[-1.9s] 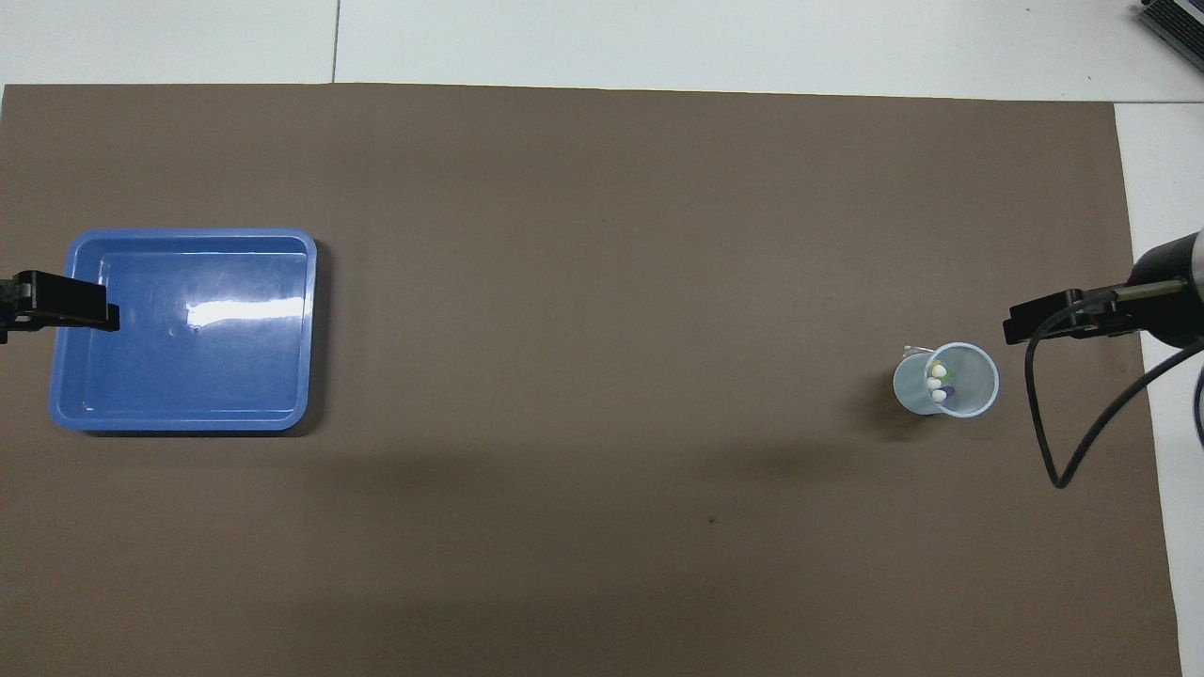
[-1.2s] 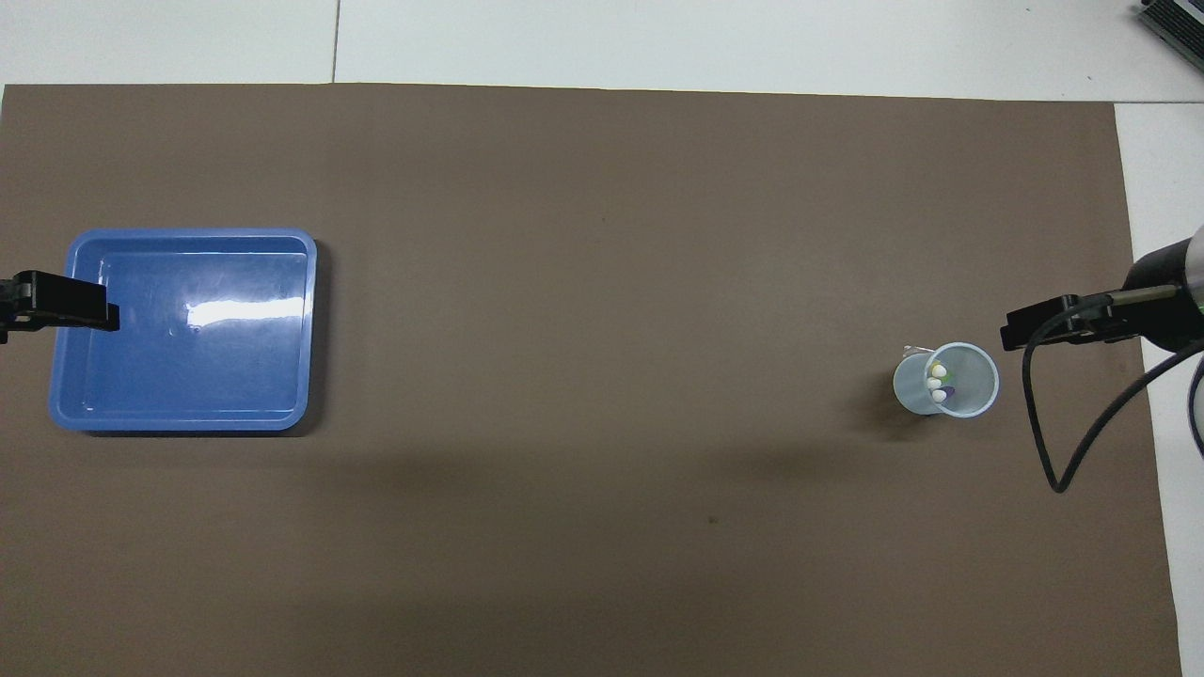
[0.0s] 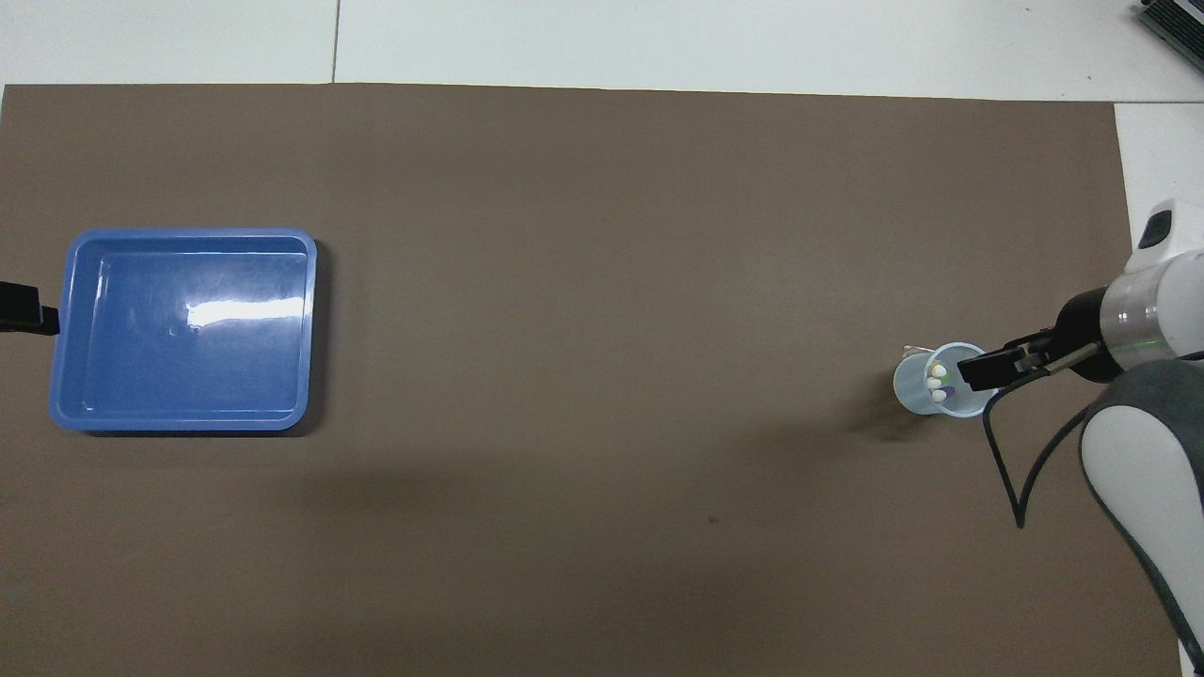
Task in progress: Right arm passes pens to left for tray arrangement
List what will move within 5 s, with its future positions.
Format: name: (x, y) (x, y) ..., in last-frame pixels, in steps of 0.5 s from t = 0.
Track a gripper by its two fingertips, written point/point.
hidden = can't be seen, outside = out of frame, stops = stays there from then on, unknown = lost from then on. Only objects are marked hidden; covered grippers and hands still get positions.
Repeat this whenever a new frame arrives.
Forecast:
yellow pen: (935, 374) hidden (935, 374) hidden hidden hidden hidden hidden (965, 352) (986, 348) (951, 338)
robot's left gripper: (43, 320)/outside (58, 351)/outside (82, 357)/outside (199, 369)/(100, 396) (313, 359)/(239, 409) (366, 333)/(329, 407) (421, 342)/(398, 427) (421, 343)/(401, 428) (472, 313)/(457, 391) (475, 263)/(470, 343) (445, 225)/(454, 313)
robot's right gripper: (1046, 339)/(968, 370) (1014, 354)/(937, 376) (1003, 363)/(924, 367) (988, 373)/(914, 367) (973, 373)/(919, 368) (960, 376)/(929, 373) (951, 380)/(934, 378) (957, 375)/(942, 376) (994, 346)/(978, 350) (1014, 341)/(998, 346) (1006, 328)/(990, 335)

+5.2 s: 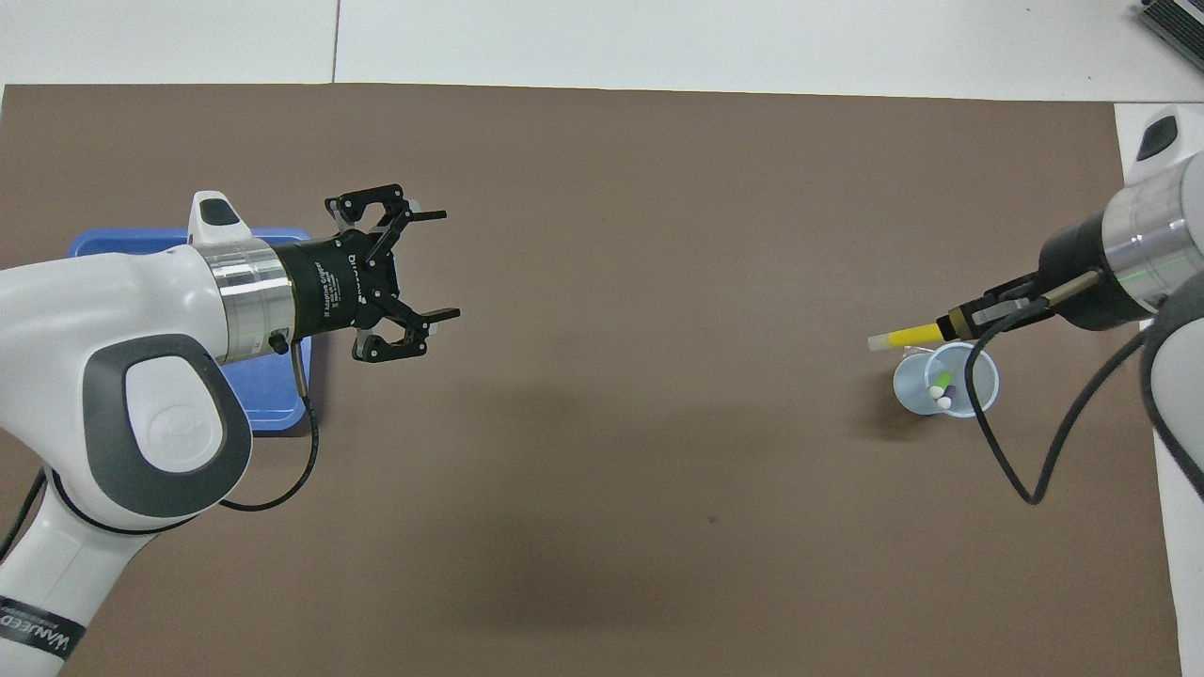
yellow pen: (924, 333) (766, 321) (601, 350) (538, 385) (538, 397) (538, 397) (538, 397) (536, 392) (526, 398) (519, 423) (484, 423)
robot's left gripper: (437, 214)/(451, 304) (451, 227)/(467, 320) (476, 244)/(494, 336) (512, 294)/(516, 388) (502, 304)/(503, 399) (523, 339)/(520, 430) (528, 355)/(525, 440) (536, 381)/(534, 420) (531, 385)/(530, 407) (532, 410)/(531, 429) (496, 406)/(492, 425)
robot's right gripper: (963, 323)/(947, 329) (793, 293)/(777, 295) (611, 353)/(594, 353) (567, 376)/(550, 376) (568, 376)/(550, 375) (568, 376)/(550, 375) (568, 376)/(550, 375) (567, 371)/(549, 370) (564, 379)/(546, 379) (595, 367)/(543, 365) (702, 357)/(617, 364)

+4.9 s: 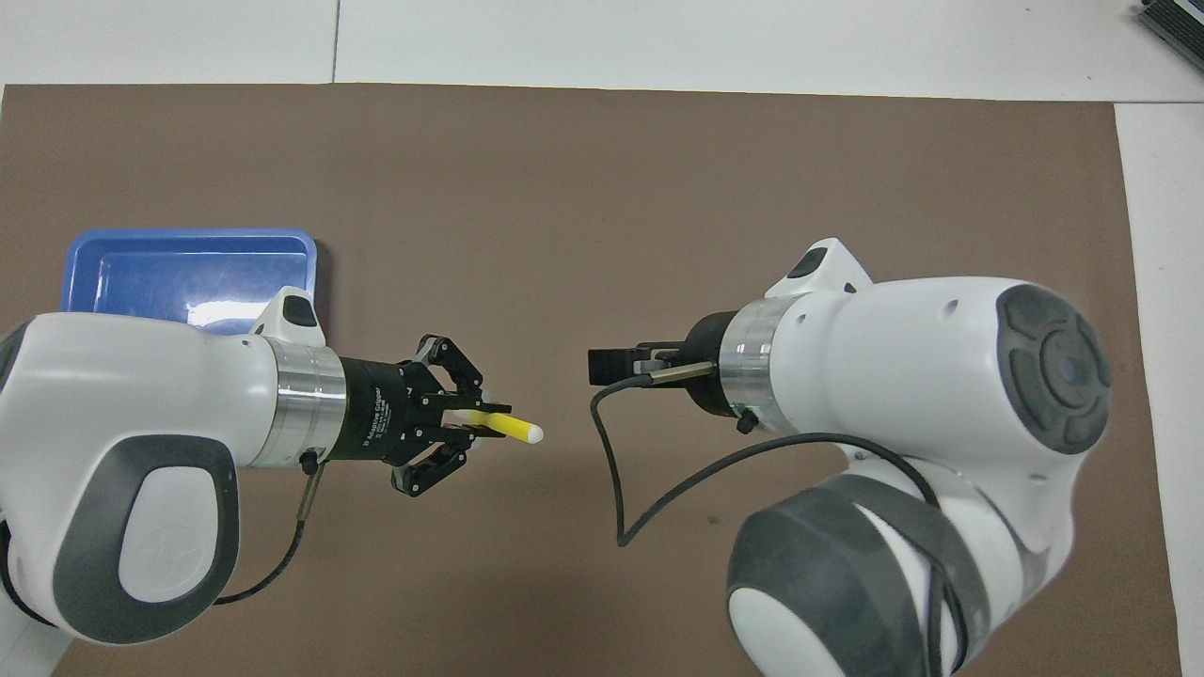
yellow pen: (495, 421) (408, 434) (262, 429) (215, 411) (246, 374) (253, 360) (259, 351) (266, 351) stops
green pen: hidden hidden (939, 384) hidden hidden hidden hidden hidden hidden (948, 372) (1001, 344)
robot's left gripper: (504, 408)/(500, 426) (412, 413)/(402, 427) (280, 410)/(264, 416) (231, 397)/(216, 399) (259, 363)/(244, 365) (266, 351)/(252, 352) (270, 341)/(257, 342) (277, 340)/(249, 342) (292, 336)/(244, 342) (288, 318)/(224, 335) (277, 295)/(214, 325)
robot's right gripper: (682, 361)/(597, 365) (844, 333)/(773, 369) (934, 355)/(876, 383) (988, 369)/(938, 380) (958, 374)/(912, 385) (951, 379)/(911, 391) (955, 381)/(924, 389) (951, 383)/(928, 390) (954, 382)/(935, 388) (977, 374)/(964, 380) (1035, 340)/(1020, 348)

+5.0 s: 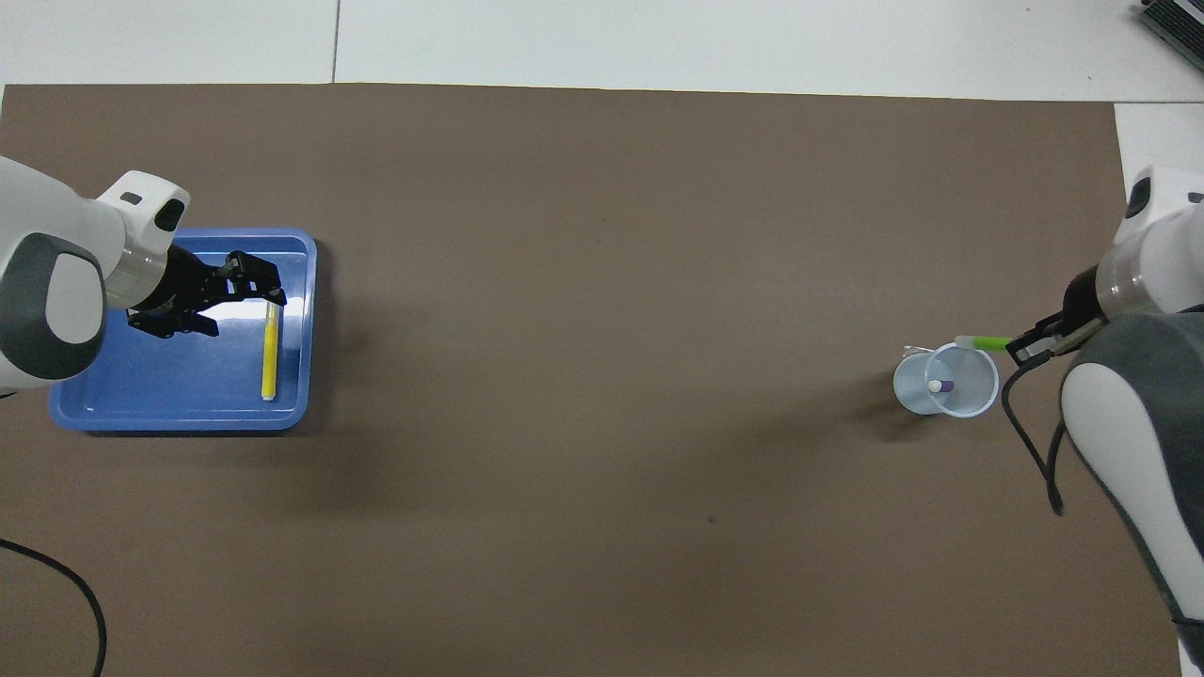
green pen: (1001, 344) (890, 332) (696, 318) (560, 378) (541, 408) stops
robot's left gripper: (277, 295)/(214, 325) (275, 258)/(215, 309) (305, 229)/(269, 309) (343, 241)/(309, 327) (403, 277)/(373, 370) (459, 289)/(449, 384) (516, 318)/(508, 413) (525, 338)/(519, 412) (529, 367)/(525, 400) (528, 388)/(525, 406) (528, 391)/(525, 409)
robot's right gripper: (1035, 340)/(1020, 348) (934, 332)/(921, 336) (721, 328)/(708, 325) (582, 391)/(568, 387) (569, 422)/(555, 420) (571, 421)/(557, 420) (572, 420)/(557, 419) stops

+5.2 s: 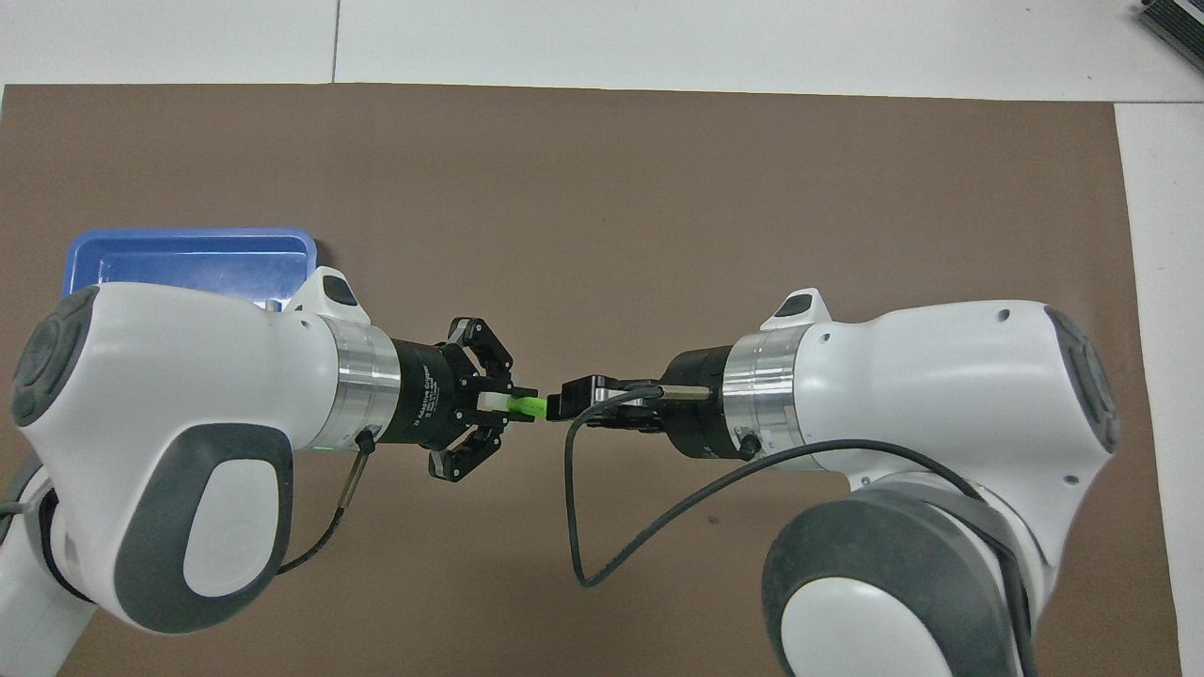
green pen: (532, 406) (513, 419) (358, 437) (231, 442) (182, 422) (181, 390) (193, 366) (200, 349) (204, 344) stops
robot's left gripper: (528, 392)/(525, 411) (509, 399)/(504, 417) (353, 413)/(341, 426) (233, 419)/(217, 425) (190, 398)/(175, 401) (193, 371)/(178, 372) (205, 351)/(191, 352) (209, 332)/(195, 333) (214, 328)/(199, 329) (228, 326)/(192, 327) (241, 313)/(180, 319)
robot's right gripper: (588, 415)/(553, 411) (679, 415)/(599, 416) (862, 406)/(781, 426) (984, 392)/(918, 411) (987, 383)/(924, 400) (968, 379)/(922, 390) (963, 387)/(917, 395) (959, 387)/(921, 394) (959, 387)/(929, 392) (961, 383)/(930, 389) (970, 380)/(924, 388)

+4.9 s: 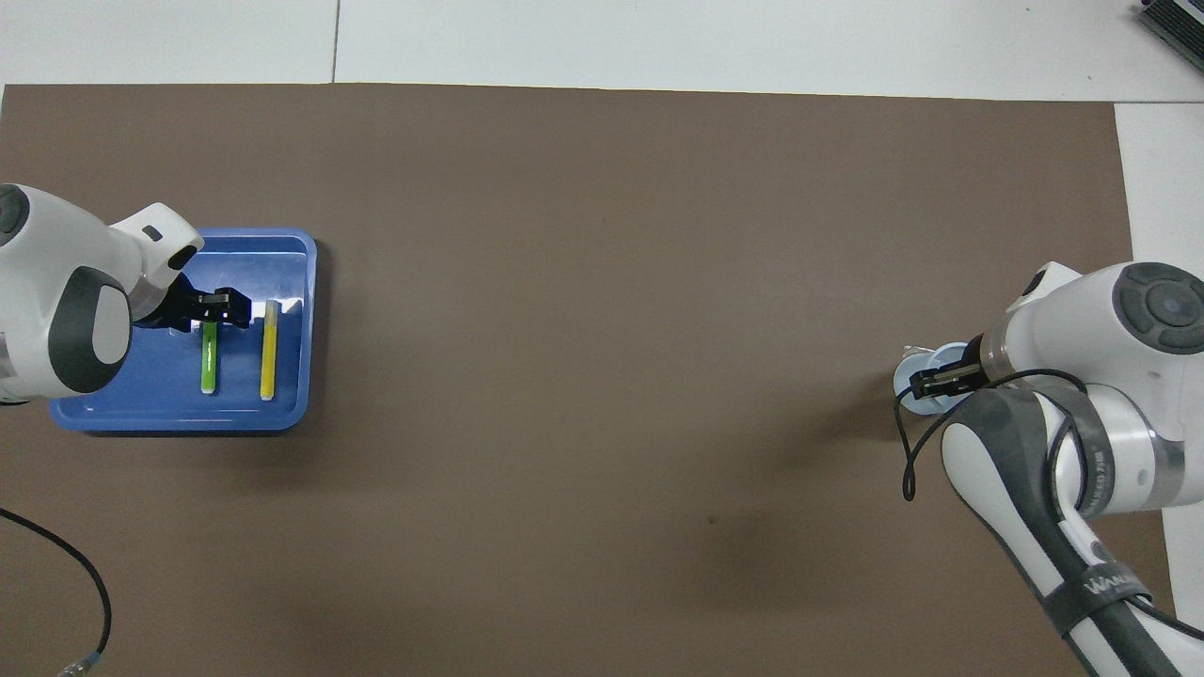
purple pen: hidden hidden hidden hidden hidden (937, 378) (969, 370) (956, 362) (788, 355) (603, 343) (531, 350)
robot's left gripper: (241, 318)/(186, 322) (233, 304)/(165, 314) (210, 294)/(137, 316) (228, 296)/(153, 333) (229, 298)/(157, 354) (257, 288)/(196, 365) (263, 297)/(205, 380) (281, 280)/(247, 378) (310, 268)/(308, 372) (395, 268)/(404, 370) (474, 286)/(488, 386)
robot's right gripper: (970, 380)/(924, 389) (964, 377)/(926, 384) (953, 378)/(929, 382) (965, 374)/(919, 383) (951, 375)/(927, 379) (948, 368)/(933, 371) (990, 350)/(975, 356) (981, 342)/(964, 349) (822, 337)/(806, 335) (626, 334)/(609, 327) (552, 353)/(536, 345)

